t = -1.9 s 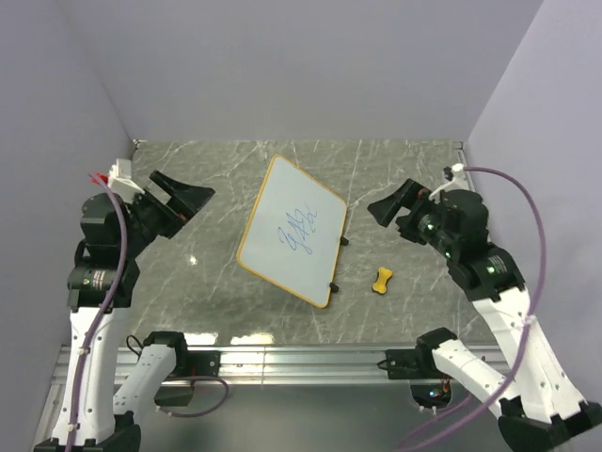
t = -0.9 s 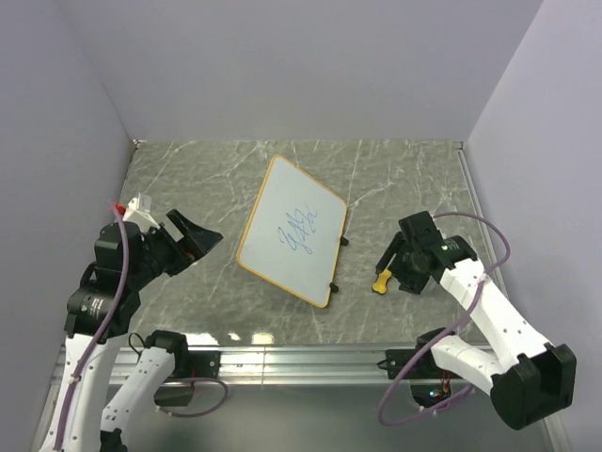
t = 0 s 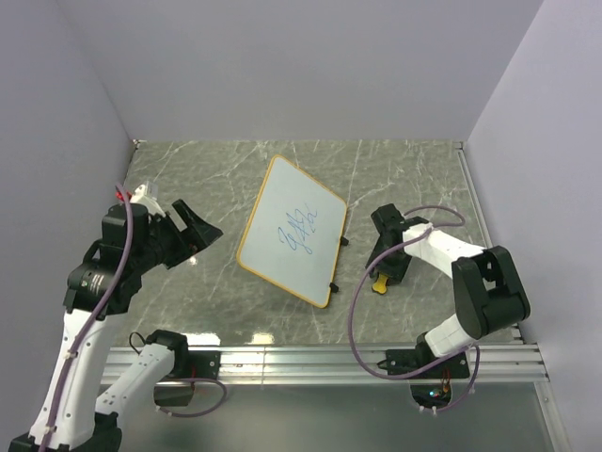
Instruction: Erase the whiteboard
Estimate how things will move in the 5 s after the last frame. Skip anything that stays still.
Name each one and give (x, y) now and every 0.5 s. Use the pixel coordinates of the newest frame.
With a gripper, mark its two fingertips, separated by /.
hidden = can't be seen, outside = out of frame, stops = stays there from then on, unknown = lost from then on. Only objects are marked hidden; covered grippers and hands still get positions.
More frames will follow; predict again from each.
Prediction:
yellow-framed whiteboard: (294, 232) (294, 232) (295, 231) (297, 227) (299, 229) (298, 230) (300, 228) (303, 226) stops
yellow and black bone-shaped eraser: (382, 281) (378, 273) (358, 230) (338, 216) (295, 203) (310, 223) (319, 220) (304, 181) (326, 205) (330, 212) (313, 201)
robot's left gripper: (196, 246)/(220, 230) (202, 231)/(226, 216) (236, 195)/(251, 187) (279, 181)/(280, 181) (278, 185)/(279, 185) (276, 186)/(276, 186) (281, 182)/(282, 182) (285, 180)/(286, 180) (289, 178)/(290, 178) stops
robot's right gripper: (373, 275)/(389, 283) (382, 277)/(382, 277) (355, 221)/(358, 222) (332, 213)/(337, 215) (281, 196)/(285, 197) (300, 220)/(305, 221) (320, 230)/(325, 232) (299, 180)/(304, 182) (337, 230)/(342, 232) (311, 182)/(316, 184) (315, 206)/(320, 209)

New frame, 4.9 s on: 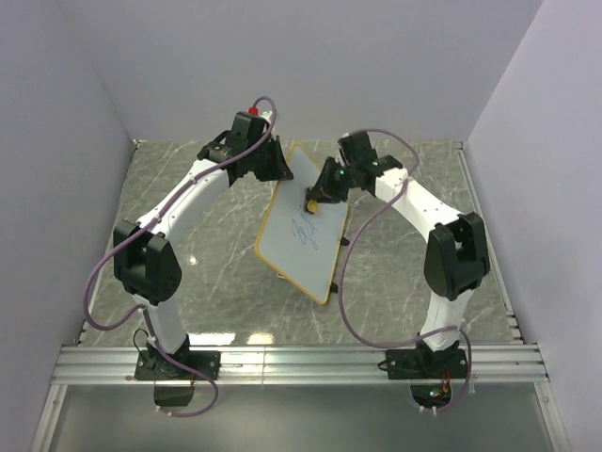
yellow and black bone-shaped eraser: (312, 201) (320, 207) (293, 195) (318, 222) (316, 230) (304, 223) (305, 232) (293, 237) (298, 244) (309, 246) (339, 272)
robot's right gripper: (308, 199)/(313, 201) (336, 225)/(341, 227) (288, 191)/(293, 193) (326, 232)/(331, 234) (311, 226)/(317, 227) (287, 215)/(292, 216) (317, 232)/(322, 234) (265, 227)/(270, 227) (296, 244)/(301, 245) (304, 245)/(310, 247) (337, 270)/(343, 271)

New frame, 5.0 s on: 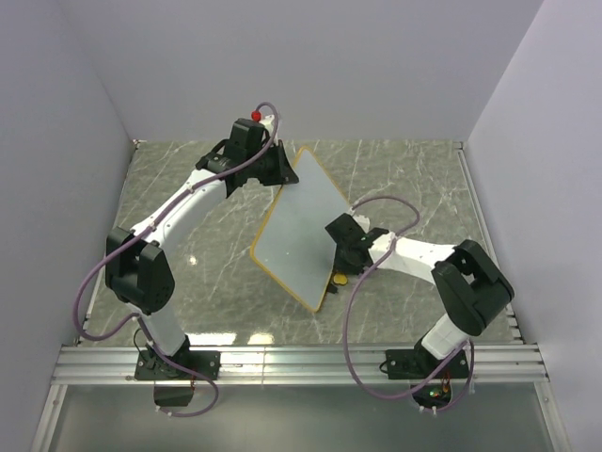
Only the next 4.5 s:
yellow-framed whiteboard: (302, 229) (301, 230) (299, 233) (296, 235) (295, 235) (290, 234) (292, 235) stops
yellow and black bone-shaped eraser: (341, 274) (355, 247) (364, 255) (366, 261) stops
robot's left gripper: (297, 180)/(298, 180) (292, 181)/(295, 181) (285, 192)/(294, 191) (279, 199)/(298, 198) (274, 197)/(303, 194) (244, 194)/(274, 189) (199, 188)/(231, 181) (195, 196)/(227, 187) (184, 216)/(215, 206) (180, 210)/(212, 200)
robot's right gripper: (337, 271)/(343, 272) (330, 232)/(359, 239) (364, 227)/(394, 240) (370, 230)/(399, 242) (369, 231)/(398, 243) (366, 219)/(396, 229) (374, 200)/(403, 207) (375, 212)/(404, 217) (374, 218)/(402, 222) (374, 217)/(402, 221)

